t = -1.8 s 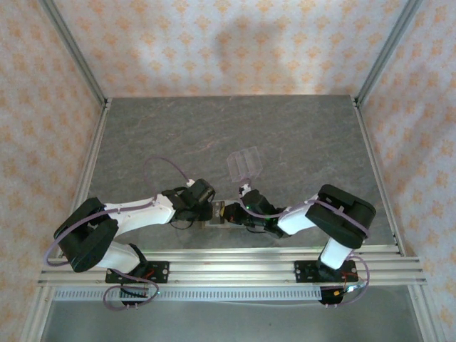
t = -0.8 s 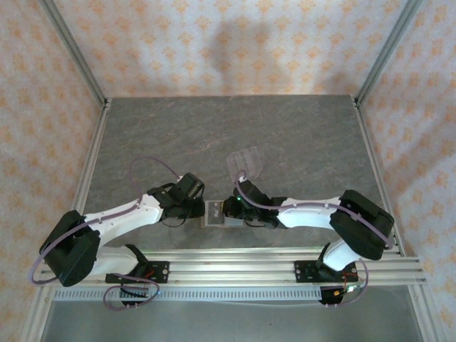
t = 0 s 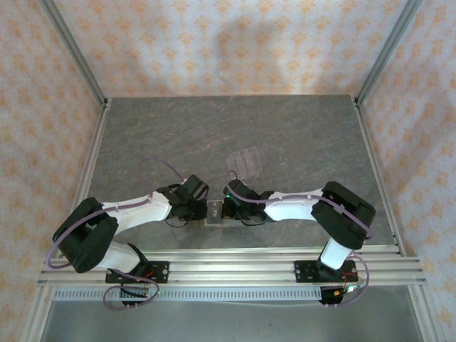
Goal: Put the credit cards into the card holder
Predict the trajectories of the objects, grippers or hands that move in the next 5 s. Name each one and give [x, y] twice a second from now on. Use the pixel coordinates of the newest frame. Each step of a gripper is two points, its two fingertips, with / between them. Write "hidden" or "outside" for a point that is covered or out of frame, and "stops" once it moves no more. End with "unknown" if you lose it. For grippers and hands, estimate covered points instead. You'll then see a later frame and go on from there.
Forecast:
taupe card holder: [222, 214] [222, 214] [222, 214] [224, 214] [237, 213] [247, 210] [249, 204] stops
robot's left gripper: [201, 213]/[203, 213] [201, 213]/[203, 213] [201, 213]/[203, 213] [202, 214]/[204, 214] [221, 214]/[222, 214] [234, 211]/[236, 211] [201, 219]/[207, 218] [192, 212]/[200, 211] [215, 202]/[223, 202] [234, 205]/[239, 205] [233, 208]/[236, 209]
robot's right gripper: [225, 211]/[225, 211] [223, 211]/[223, 211] [236, 202]/[250, 201] [248, 205]/[251, 205] [259, 199]/[259, 199] [241, 198]/[241, 198] [231, 203]/[234, 204] [221, 191]/[234, 193] [255, 198]/[256, 198] [252, 202]/[252, 202] [254, 202]/[260, 203]

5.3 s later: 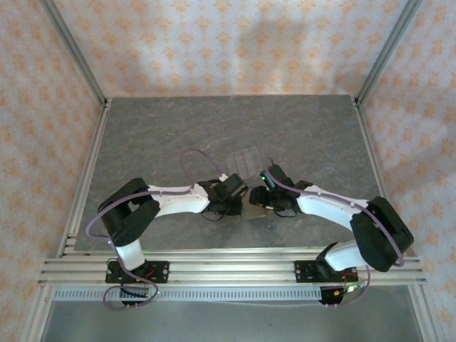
taupe card holder: [253, 204] [254, 204] [255, 202] [257, 196] [281, 188] [255, 200] [249, 202] stops
robot's left gripper: [234, 208]/[236, 208] [237, 207]/[239, 207] [240, 205]/[241, 205] [236, 204]/[239, 204] [199, 209]/[209, 209] [172, 200]/[184, 196] [166, 204]/[177, 200] [218, 197]/[225, 197] [233, 204]/[240, 205] [229, 209]/[236, 210] [229, 209]/[235, 211]
robot's right gripper: [254, 199]/[266, 202] [253, 201]/[264, 204] [254, 198]/[262, 202] [260, 195]/[260, 195] [285, 185]/[285, 185] [261, 195]/[262, 194] [234, 201]/[247, 197] [264, 197]/[274, 197] [261, 195]/[267, 196] stops

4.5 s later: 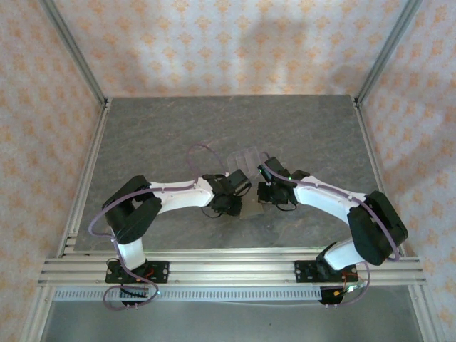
robot's left gripper: [229, 209]/[236, 210] [229, 209]/[235, 211] [229, 210]/[235, 211] [229, 210]/[235, 211] [229, 210]/[235, 211] [229, 210]/[235, 211] [229, 210]/[235, 211] [228, 208]/[234, 209] [233, 197]/[239, 196] [235, 202]/[241, 202] [235, 202]/[241, 202]
robot's right gripper: [263, 197]/[265, 197] [262, 198]/[265, 198] [261, 197]/[264, 198] [261, 197]/[261, 197] [253, 198]/[253, 198] [250, 196]/[250, 196] [247, 196]/[247, 196] [248, 195]/[248, 195] [250, 199]/[250, 199] stops

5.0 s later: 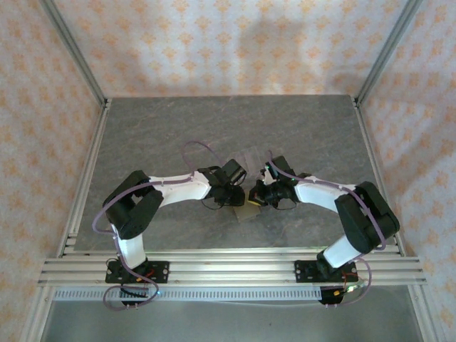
robot's left gripper: [235, 202]/[241, 202] [235, 202]/[241, 202] [235, 202]/[241, 202] [235, 202]/[241, 202] [236, 202]/[242, 202] [236, 202]/[242, 202] [236, 202]/[242, 202] [236, 202]/[242, 202] [235, 197]/[241, 197] [191, 165]/[209, 161] [120, 172]/[147, 162]
robot's right gripper: [249, 200]/[249, 200] [248, 200]/[248, 200] [248, 200]/[248, 200] [249, 201]/[249, 201] [249, 201]/[249, 201] [248, 201]/[248, 201] [247, 202]/[247, 202] [248, 203]/[248, 203] [248, 203]/[248, 203] [240, 170]/[259, 178] [298, 148]/[326, 155]

